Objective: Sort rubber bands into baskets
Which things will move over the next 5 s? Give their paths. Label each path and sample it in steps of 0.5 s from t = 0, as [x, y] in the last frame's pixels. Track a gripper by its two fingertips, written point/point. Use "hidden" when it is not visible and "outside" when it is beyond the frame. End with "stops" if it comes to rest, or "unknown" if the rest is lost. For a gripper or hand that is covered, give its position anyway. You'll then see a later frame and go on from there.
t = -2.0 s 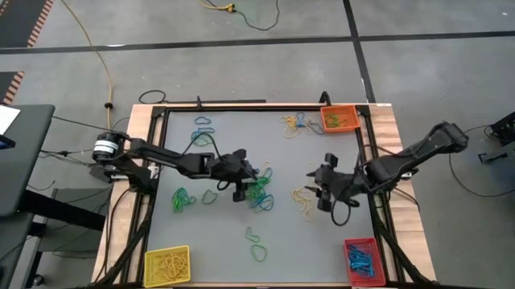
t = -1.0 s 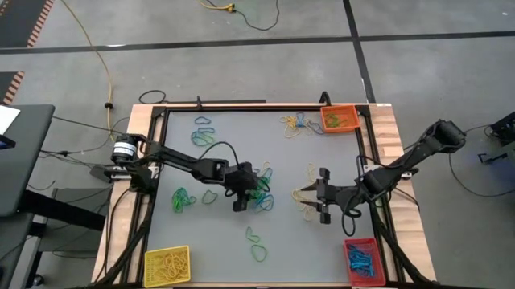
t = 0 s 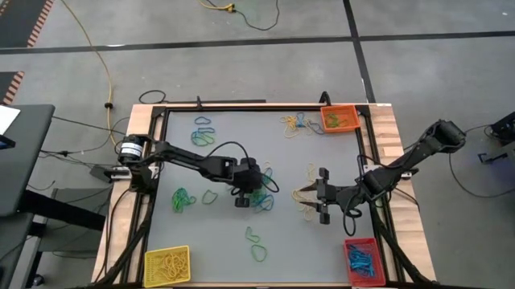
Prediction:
blue rubber band: [257, 198] [260, 200] [262, 201] [268, 203] [275, 205] [278, 206] [297, 221] [343, 244] [358, 256] stops
robot's left gripper: [257, 187]/[257, 187] [256, 189]/[256, 189] [261, 187]/[261, 187] [271, 197]/[271, 197] [275, 207]/[275, 207] [275, 208]/[275, 208] [278, 201]/[273, 211] [271, 194]/[267, 205] [268, 182]/[264, 193] [268, 181]/[265, 192] [267, 167]/[265, 178]
robot's right gripper: [300, 203]/[300, 191] [299, 203]/[300, 191] [284, 200]/[286, 189] [283, 201]/[284, 190] [280, 202]/[280, 191] [280, 202]/[280, 201] [299, 215]/[299, 215] [345, 238]/[345, 238] [368, 254]/[368, 254] [368, 260]/[369, 255] [367, 258]/[370, 247]

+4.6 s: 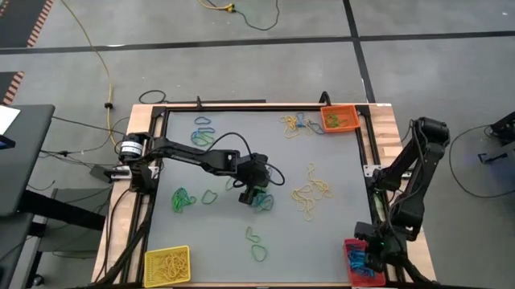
blue rubber band: hidden hidden hidden [252, 171] [252, 171] hidden hidden hidden [280, 196] [277, 198] [286, 203]
yellow rubber band: hidden hidden hidden [265, 168] [265, 168] [265, 168] [265, 168] [269, 182] [274, 203] [274, 210] [272, 212]
robot's left gripper: [268, 181]/[265, 191] [266, 163]/[264, 174] [251, 157]/[251, 167] [247, 165]/[246, 174] [246, 168]/[246, 175] [246, 171]/[246, 171] [253, 171]/[253, 171] [271, 188]/[271, 188] [274, 195]/[274, 195] stops
robot's right gripper: [367, 261]/[369, 254] [363, 251]/[366, 240] [335, 222]/[338, 210] [317, 216]/[319, 202] [313, 214]/[315, 200] [312, 213]/[314, 200] [312, 206]/[315, 192] [301, 207]/[303, 193] [290, 206]/[290, 192] [282, 201]/[283, 189] [282, 198]/[282, 198]

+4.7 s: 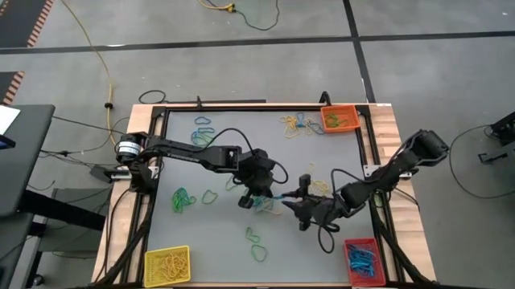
blue rubber band: [276, 197] [292, 208] [308, 218] [336, 239] [360, 257] stops
robot's left gripper: [271, 197]/[271, 197] [272, 199]/[271, 199] [279, 199]/[275, 207] [275, 192]/[271, 202] [269, 180]/[266, 189] [262, 178]/[259, 186] [257, 176]/[255, 184] [240, 176]/[239, 184] [234, 183]/[233, 191] [234, 182]/[234, 182] [221, 198]/[221, 198]
robot's right gripper: [282, 201]/[282, 194] [283, 199]/[283, 199] [310, 215]/[310, 215] [345, 243]/[345, 242] [364, 251]/[364, 251] [369, 255]/[370, 252] [370, 260]/[374, 250] [366, 258]/[368, 247] [361, 248]/[363, 236] [347, 238]/[349, 225] [326, 220]/[327, 206]

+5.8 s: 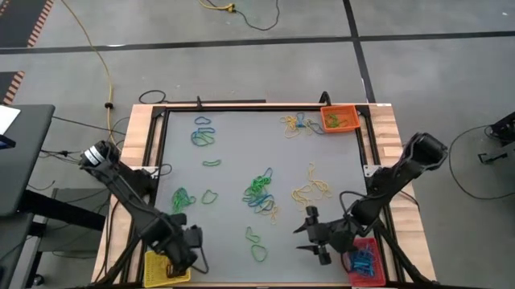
green rubber band: [310, 124] [310, 124] [310, 124] [310, 124] [310, 124] [309, 124] [301, 128] [284, 139] [271, 148] [269, 151] [266, 155]
robot's left gripper: [184, 251]/[184, 251] [198, 243]/[198, 243] [244, 183]/[244, 183] [275, 143]/[275, 143] [301, 121]/[301, 121] [314, 114]/[314, 114] [302, 126]/[302, 126] [278, 145]/[278, 145] [270, 147]/[270, 147] [267, 152]/[267, 152] [265, 155]/[265, 155]
robot's right gripper: [297, 248]/[294, 233] [295, 246]/[292, 231] [310, 260]/[305, 244] [321, 265]/[317, 249] [323, 266]/[320, 251] [321, 260]/[319, 245] [307, 210]/[313, 198] [294, 178]/[302, 167] [281, 166]/[286, 153] [272, 159]/[275, 146] [272, 157]/[274, 149]

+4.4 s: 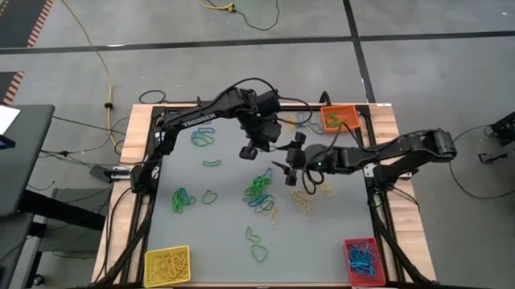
green rubber band: [270, 150] [266, 155] [266, 155] [267, 156] [268, 156] [270, 158] [276, 157] [280, 151] stops
robot's left gripper: [267, 152]/[267, 152] [266, 155]/[266, 155] [265, 155]/[265, 155] [266, 156]/[266, 156] [267, 156]/[267, 156] [266, 156]/[265, 158] [258, 143]/[257, 145] [256, 140]/[254, 142] [248, 142]/[247, 144] [249, 118]/[249, 121] [233, 102]/[233, 105]
robot's right gripper: [272, 161]/[275, 148] [271, 157]/[273, 149] [273, 158]/[275, 150] [271, 157]/[273, 149] [272, 153]/[272, 153] [273, 153]/[273, 153] [275, 150]/[275, 150] [281, 142]/[281, 142] stops

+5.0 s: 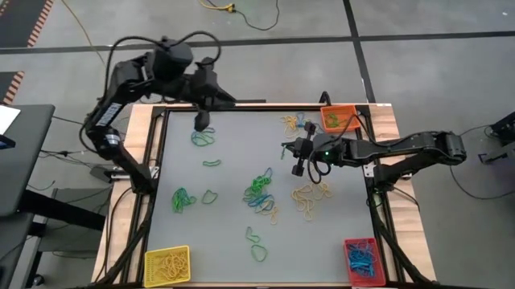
green rubber band: [283, 153] [283, 153] [285, 149] [306, 128] [318, 123] [328, 121] [332, 120] stops
robot's left gripper: [233, 102]/[233, 105] [225, 112]/[225, 115] [226, 134]/[226, 136] [232, 160]/[232, 163] [232, 170]/[231, 172] [231, 170]/[231, 173] [231, 170]/[231, 173] [231, 171]/[230, 173] [227, 174]/[227, 177] [220, 170]/[220, 172] [215, 162]/[216, 166]
robot's right gripper: [282, 144]/[282, 144] [282, 144]/[282, 144] [284, 140]/[284, 140] [309, 112]/[309, 112] [332, 101]/[333, 101] [339, 111]/[340, 111] [338, 114]/[341, 113] [330, 111]/[341, 107] [291, 158]/[294, 148] [261, 183]/[261, 172] [256, 189]/[255, 177]

